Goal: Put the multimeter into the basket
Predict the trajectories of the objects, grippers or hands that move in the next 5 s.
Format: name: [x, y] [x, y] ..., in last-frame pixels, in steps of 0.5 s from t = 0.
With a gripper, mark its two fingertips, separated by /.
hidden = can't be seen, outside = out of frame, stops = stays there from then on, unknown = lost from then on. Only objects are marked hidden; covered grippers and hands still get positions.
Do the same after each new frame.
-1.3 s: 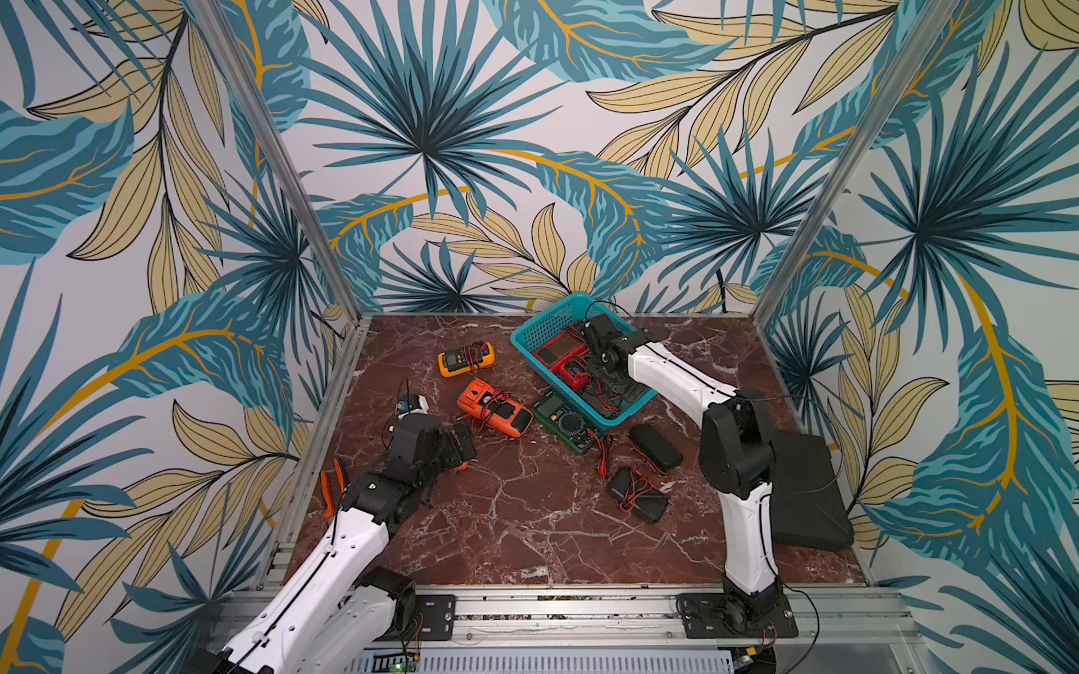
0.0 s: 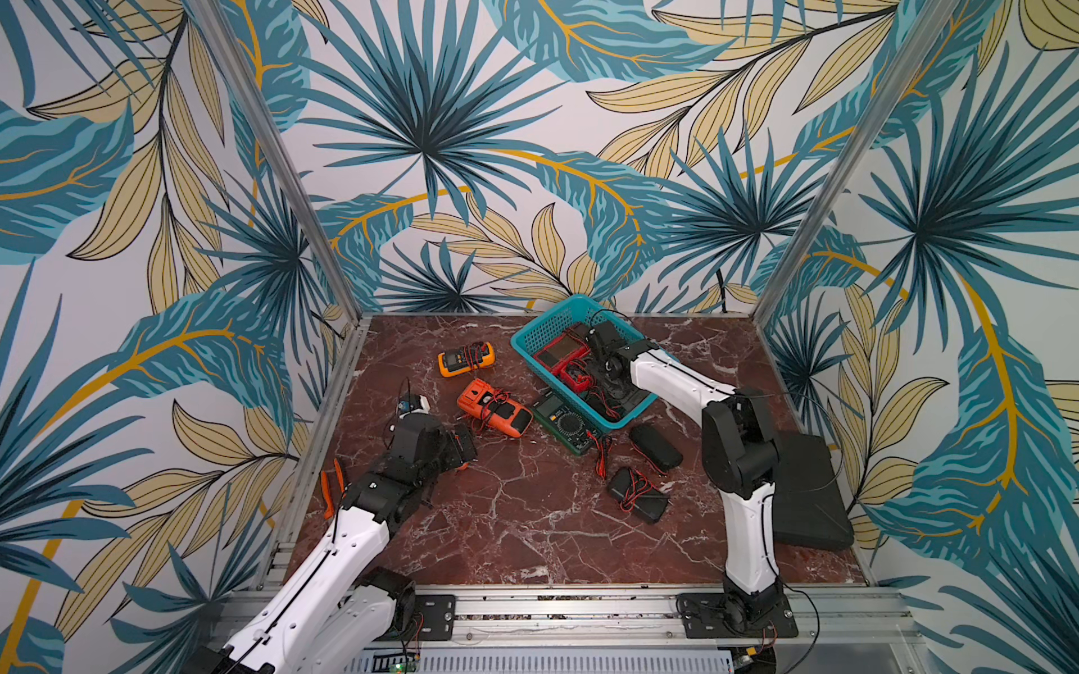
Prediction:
orange multimeter: [494, 408] [494, 408] [494, 408] [494, 408] [494, 408] [494, 408] [491, 408] [491, 408] [496, 399] [512, 377] [565, 350]
left gripper: [467, 426]/[475, 455] [457, 426]/[467, 453] [448, 426]/[459, 452] [438, 426]/[450, 450] [440, 426]/[452, 450] stops
right gripper: [602, 389]/[624, 394] [566, 395]/[589, 406] [531, 400]/[554, 417] [496, 406]/[519, 428] [482, 401]/[504, 421] [484, 408]/[507, 426] [480, 411]/[507, 425] [480, 411]/[507, 425] [483, 402]/[511, 413] [497, 383]/[526, 390] [545, 365]/[574, 370]

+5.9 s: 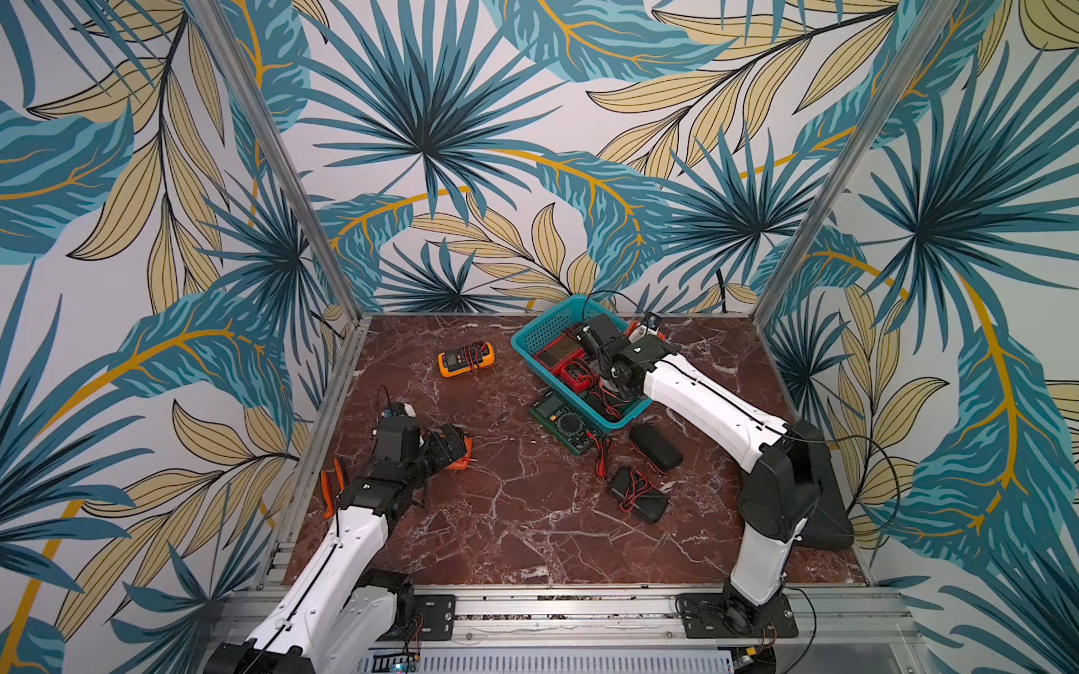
orange multimeter: [627, 364] [626, 374] [625, 382] [625, 386] stops
orange multimeter: [437, 450] [437, 450] [437, 450] [437, 450] [437, 450] [437, 450] [437, 450] [437, 450] [437, 450] [440, 448] [457, 438]
left gripper: [457, 428]/[464, 453] [459, 429]/[465, 454] [461, 430]/[466, 455] [462, 430]/[467, 455] [462, 430]/[467, 455] [460, 429]/[466, 454] [447, 429]/[457, 455] [433, 430]/[446, 456] [438, 424]/[452, 448] [443, 420]/[454, 442] [464, 409]/[467, 423]
right gripper: [599, 374]/[625, 384] [599, 379]/[627, 389] [598, 383]/[627, 393] [597, 385]/[628, 395] [599, 386]/[629, 397] [600, 387]/[631, 398] [600, 379]/[630, 390] [595, 362]/[617, 377] [564, 357]/[567, 382] [540, 367]/[543, 389] [509, 387]/[507, 406]

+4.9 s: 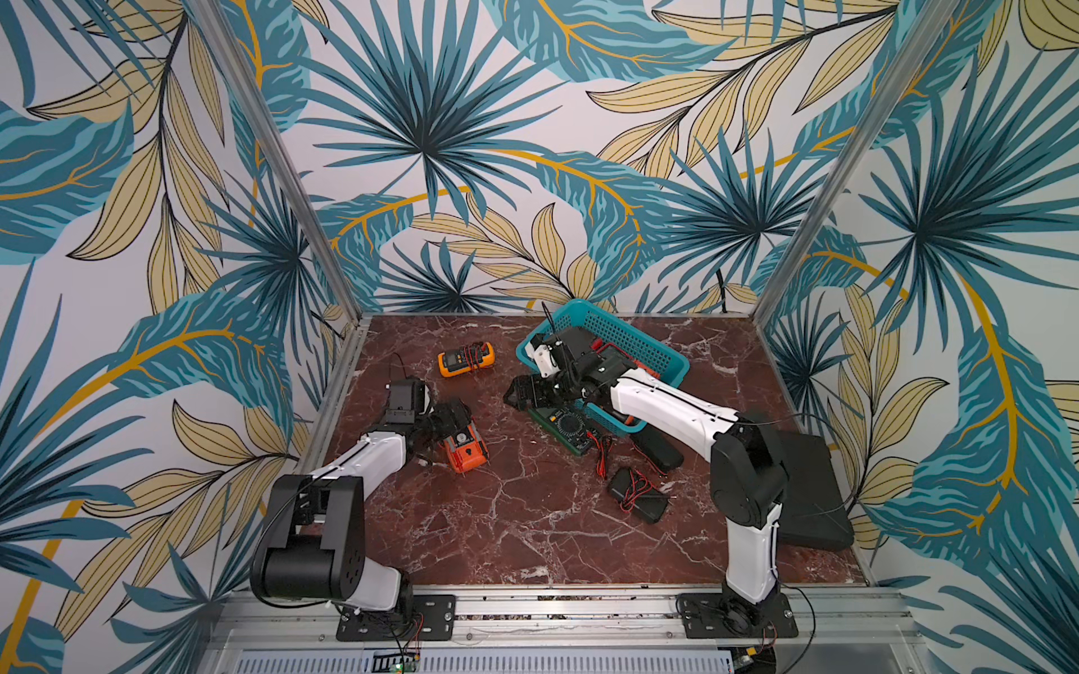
orange multimeter: [457, 438] [459, 436] [462, 435] [461, 434] [458, 433] [464, 435] [465, 431] [467, 430] [473, 436] [479, 441] [484, 447]
left gripper: [465, 408]/[469, 421] [452, 417]/[458, 435] [440, 427]/[448, 449] [440, 431]/[447, 454] [439, 434]/[447, 458] [440, 433]/[446, 456] [437, 430]/[442, 453] [437, 429]/[443, 453] [449, 425]/[454, 448] [460, 420]/[466, 444] [474, 417]/[480, 442]
right gripper: [511, 386]/[509, 404] [496, 398]/[494, 417] [482, 410]/[480, 429] [476, 411]/[479, 433] [469, 406]/[475, 428] [484, 416]/[488, 438] [489, 418]/[491, 440] [491, 419]/[491, 441] [497, 418]/[497, 441] [503, 416]/[503, 440] [513, 414]/[514, 439]

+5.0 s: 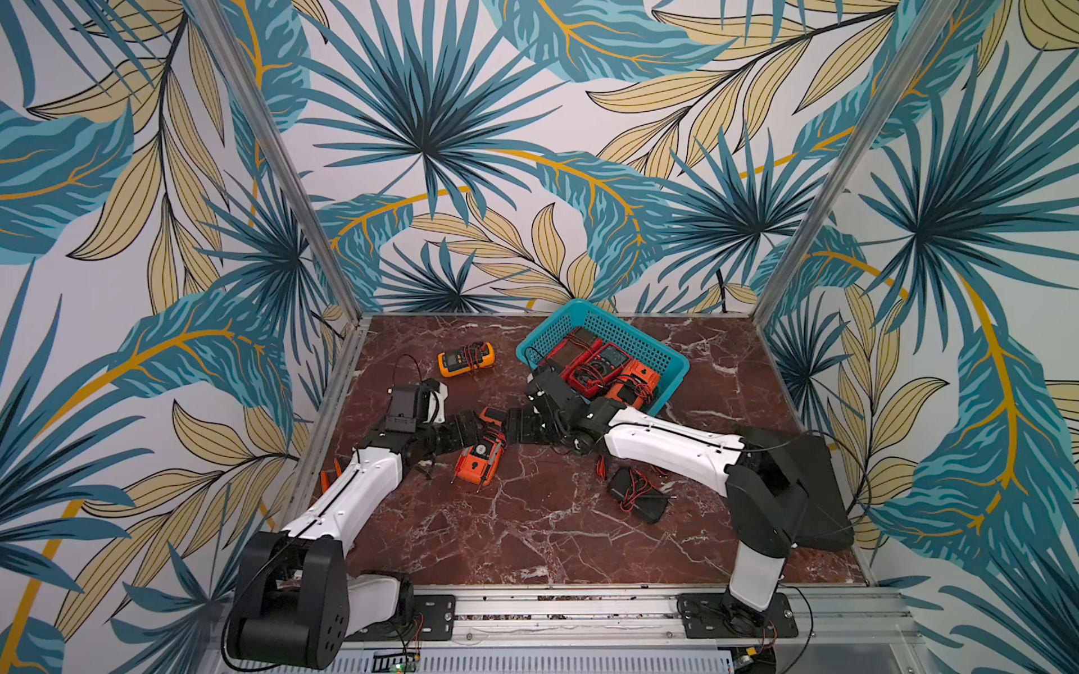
orange multimeter: [484, 447] [483, 447] [482, 447] [489, 408] [533, 310] [561, 329] [568, 345] stops
left gripper: [470, 416]/[477, 440] [485, 433]/[496, 454] [467, 450]/[501, 452] [474, 413]/[506, 416] [521, 317]/[548, 324] [546, 337]/[570, 345] [551, 349]/[575, 357] [553, 350]/[578, 361] [532, 326]/[545, 336] [488, 304]/[488, 327] [478, 327]/[481, 348]
right gripper: [509, 415]/[509, 440] [546, 409]/[552, 434] [561, 409]/[570, 433] [590, 408]/[597, 431] [625, 393]/[632, 425] [639, 411]/[644, 441] [632, 409]/[637, 440] [637, 409]/[642, 440] [639, 409]/[644, 440] [635, 407]/[641, 437] [629, 403]/[636, 433]

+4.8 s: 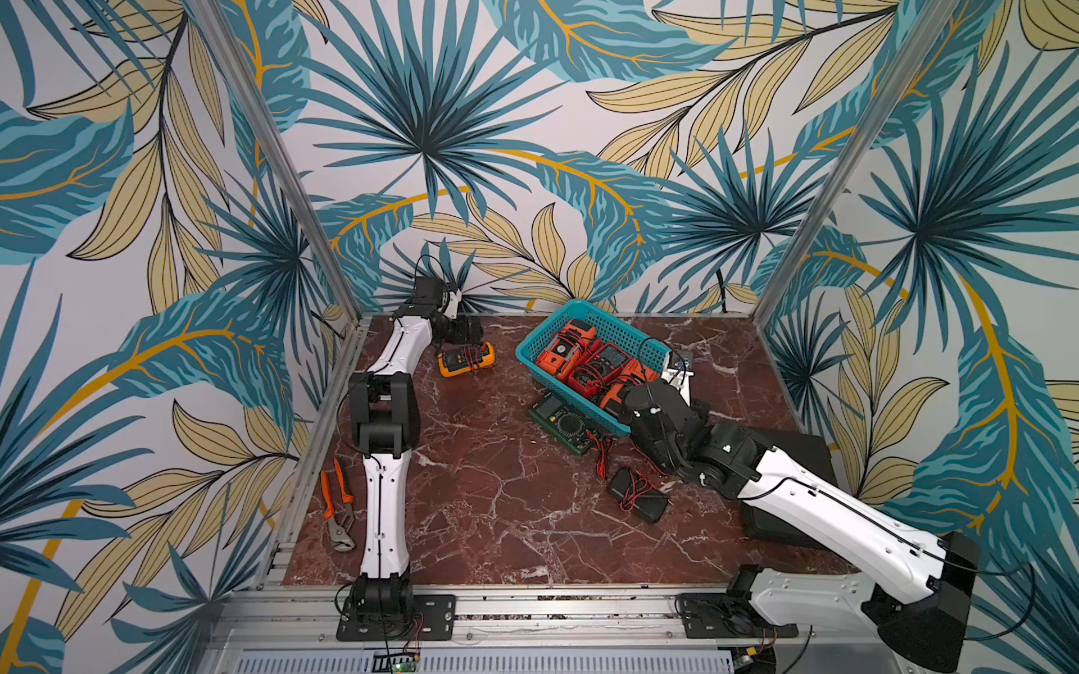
yellow multimeter: [465, 359] [470, 369] [476, 382] [478, 389] [479, 388] [474, 386] [507, 373] [554, 355] [592, 346] [594, 365] [598, 369]
left gripper: [477, 322]/[479, 344] [480, 334]/[484, 355] [476, 353]/[473, 375] [468, 364]/[467, 389] [458, 385]/[476, 387] [455, 393]/[485, 390] [489, 381]/[520, 381] [536, 362]/[566, 367] [574, 353]/[602, 361] [578, 370]/[605, 378] [582, 374]/[609, 383]
right gripper: [629, 403]/[636, 433] [630, 403]/[637, 433] [632, 404]/[638, 434] [632, 406]/[638, 436] [631, 406]/[636, 436] [631, 406]/[636, 436] [648, 402]/[653, 432] [672, 396]/[677, 426] [692, 392]/[696, 422] [692, 397]/[695, 426] [683, 399]/[686, 426]

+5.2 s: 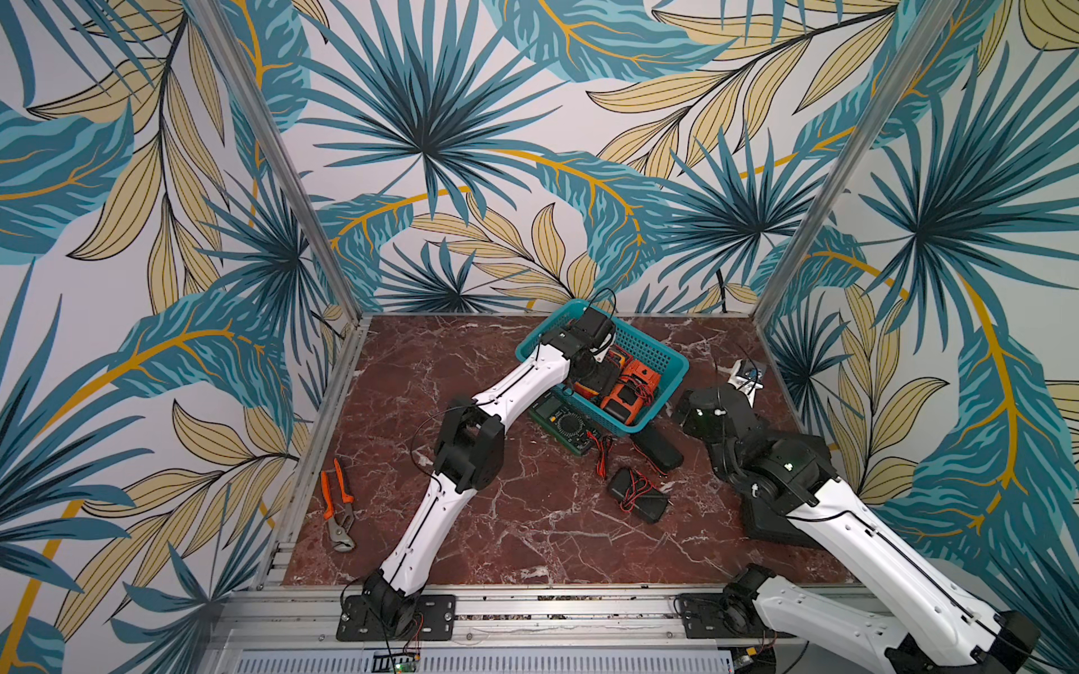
dark green multimeter: [565, 421] [565, 421] [565, 421] [565, 421] [565, 421] [565, 421] [564, 422] [553, 430] [541, 440] stops
left gripper: [583, 376]/[610, 384] [585, 374]/[614, 386] [573, 374]/[590, 382] [503, 386]/[508, 410] [482, 401]/[491, 425] [483, 402]/[492, 426] [484, 403]/[492, 426] [484, 403]/[492, 426] [479, 406]/[487, 429] [470, 413]/[475, 436] [465, 415]/[470, 438]
right gripper: [676, 399]/[679, 426] [674, 399]/[679, 426] [644, 408]/[651, 440] [558, 425]/[571, 453] [531, 433]/[546, 459] [528, 438]/[545, 462] [527, 440]/[543, 463] [527, 444]/[549, 450] [522, 445]/[550, 441] stops

